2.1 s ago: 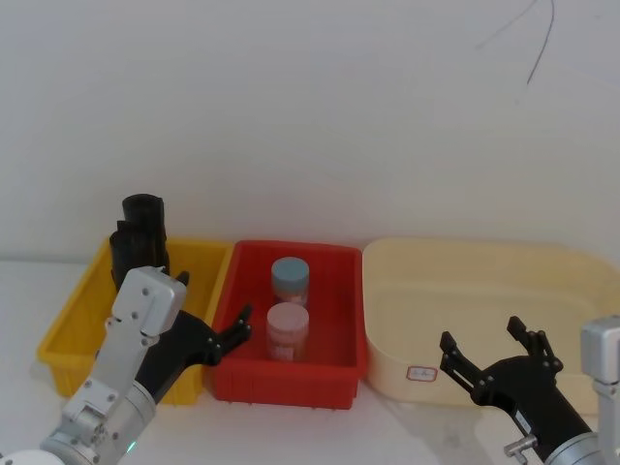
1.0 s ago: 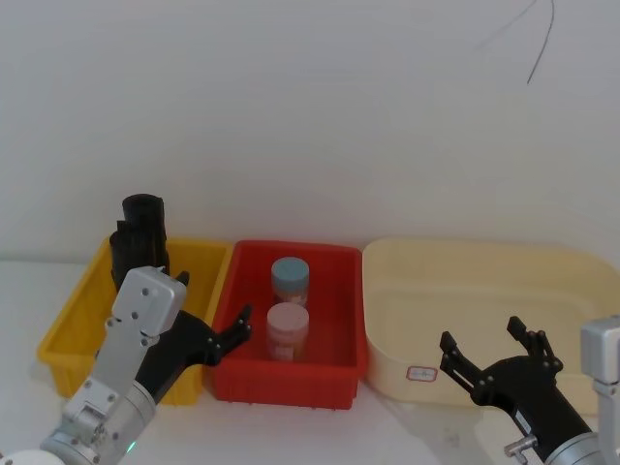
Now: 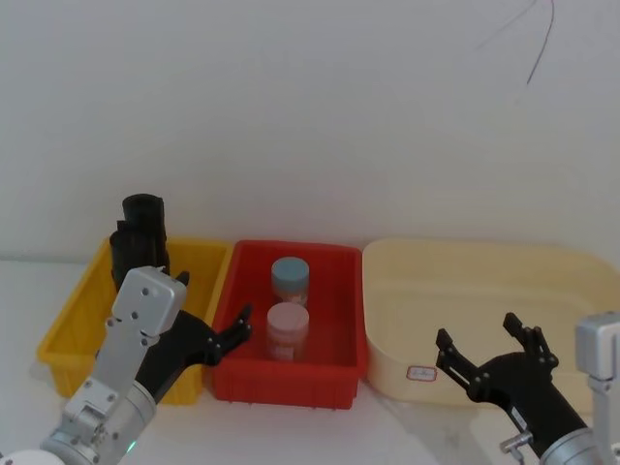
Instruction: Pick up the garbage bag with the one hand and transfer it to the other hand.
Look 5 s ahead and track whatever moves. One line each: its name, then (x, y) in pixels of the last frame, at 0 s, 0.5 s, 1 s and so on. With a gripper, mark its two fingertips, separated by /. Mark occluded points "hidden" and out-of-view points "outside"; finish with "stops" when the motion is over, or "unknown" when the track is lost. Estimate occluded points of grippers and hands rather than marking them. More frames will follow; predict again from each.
robot's right gripper: (442, 334)/(506, 318) (390, 314)/(452, 287) (333, 303)/(387, 267) (296, 309)/(343, 271) (284, 317)/(329, 280) (281, 326)/(325, 289) (277, 328)/(320, 291) (270, 334)/(312, 297) (261, 341)/(302, 306) (255, 339)/(293, 308) (258, 334)/(284, 312)

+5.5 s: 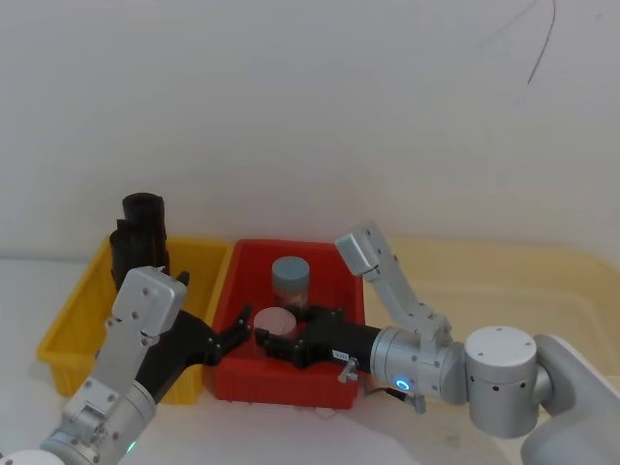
pink-lidded jar: (276, 336) (276, 336) (276, 336) (287, 328) (300, 317) (335, 271) (386, 201) (440, 201) (453, 232) (450, 259) (446, 286)
robot's left gripper: (191, 275)/(251, 309) (191, 275)/(251, 309) (191, 275)/(251, 309) (191, 276)/(251, 309) (191, 275)/(251, 309) (191, 275)/(251, 309) (191, 276)/(251, 309) (191, 276)/(251, 309) (191, 275)/(251, 309) (191, 275)/(251, 309) (179, 274)/(240, 306)
robot's right gripper: (257, 334)/(284, 312) (257, 333)/(284, 312) (257, 333)/(284, 312) (257, 333)/(284, 312) (274, 322)/(301, 300) (314, 264)/(345, 242) (374, 186)/(411, 166) (421, 186)/(460, 168) (437, 219)/(474, 205) (432, 235)/(487, 214) (433, 238)/(488, 218)

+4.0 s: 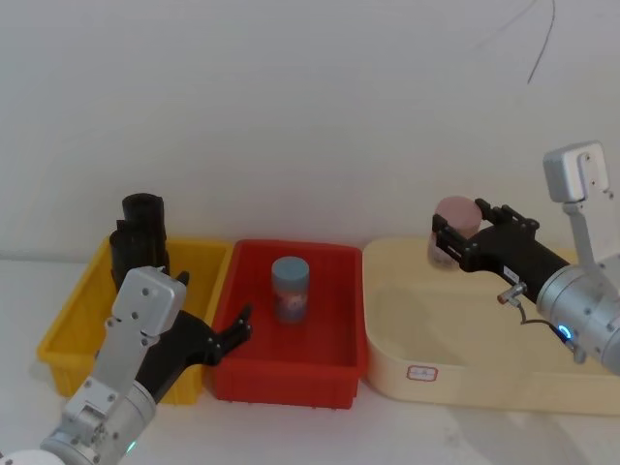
pink-lidded jar: (453, 232) (450, 259) (446, 286) (443, 302) stops
robot's left gripper: (191, 275)/(251, 309) (191, 275)/(251, 309) (179, 274)/(240, 306) (132, 299)/(199, 325) (99, 322)/(164, 344) (102, 308)/(165, 330) (96, 287)/(160, 306) (89, 287)/(153, 301) (95, 289)/(157, 302) (102, 288)/(162, 301) (116, 282)/(174, 295)
robot's right gripper: (437, 219)/(474, 205) (432, 235)/(487, 214) (433, 238)/(488, 218) stops

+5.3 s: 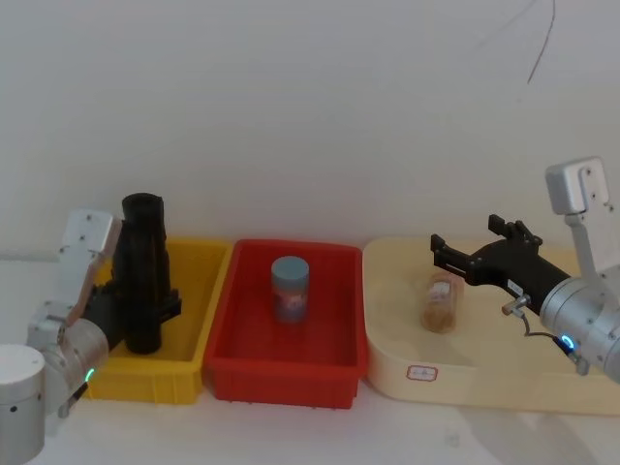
black garbage bag roll: (138, 288) (138, 288) (139, 288) (140, 287) (149, 271) (183, 230) (229, 213) (278, 209) (313, 207) (326, 210) (331, 213)
robot's left gripper: (119, 281)/(177, 294) (120, 280)/(177, 293) (131, 282)/(168, 291) (135, 283)/(163, 290) (146, 266)/(173, 274) (184, 227)/(210, 238) (234, 212)/(256, 227) (299, 211)/(317, 228) (329, 206)/(345, 221) (338, 209)/(353, 225) (344, 213)/(358, 231)
robot's right gripper: (434, 239)/(489, 219) (434, 239)/(489, 219) (434, 239)/(489, 219) (434, 239)/(489, 219) (434, 239)/(489, 219) (434, 239)/(489, 219) (434, 239)/(489, 219) (434, 239)/(489, 219) (433, 239)/(489, 219) (423, 227)/(477, 204) (399, 216)/(450, 188)

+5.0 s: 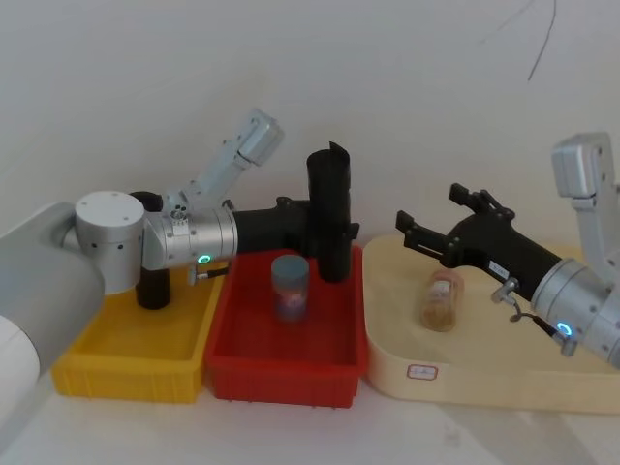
robot's right gripper: (399, 216)/(450, 188) (374, 213)/(423, 181) (357, 208)/(403, 177) (340, 204)/(385, 174) (327, 204)/(371, 173) (317, 204)/(361, 172) (308, 204)/(351, 173) (303, 204)/(345, 173) (299, 200)/(341, 171) (302, 195)/(335, 172) (306, 191)/(329, 175)

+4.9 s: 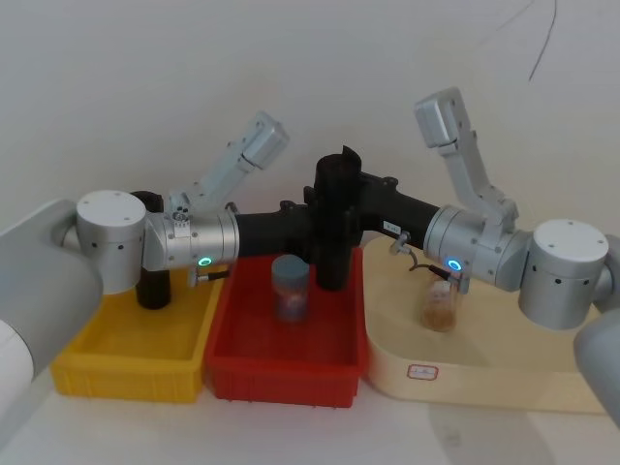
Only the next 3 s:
black garbage bag roll: (335, 219) (337, 219) (337, 219) (353, 212) (397, 227) (453, 259) (486, 279)
robot's left gripper: (348, 219)/(361, 237) (348, 219)/(361, 237) (343, 213)/(367, 244) stops
robot's right gripper: (306, 191)/(329, 175) (307, 191)/(330, 175) (307, 191)/(330, 175) (319, 184)/(343, 169) (369, 173)/(395, 159) (429, 175)/(458, 163) (477, 185)/(530, 170)

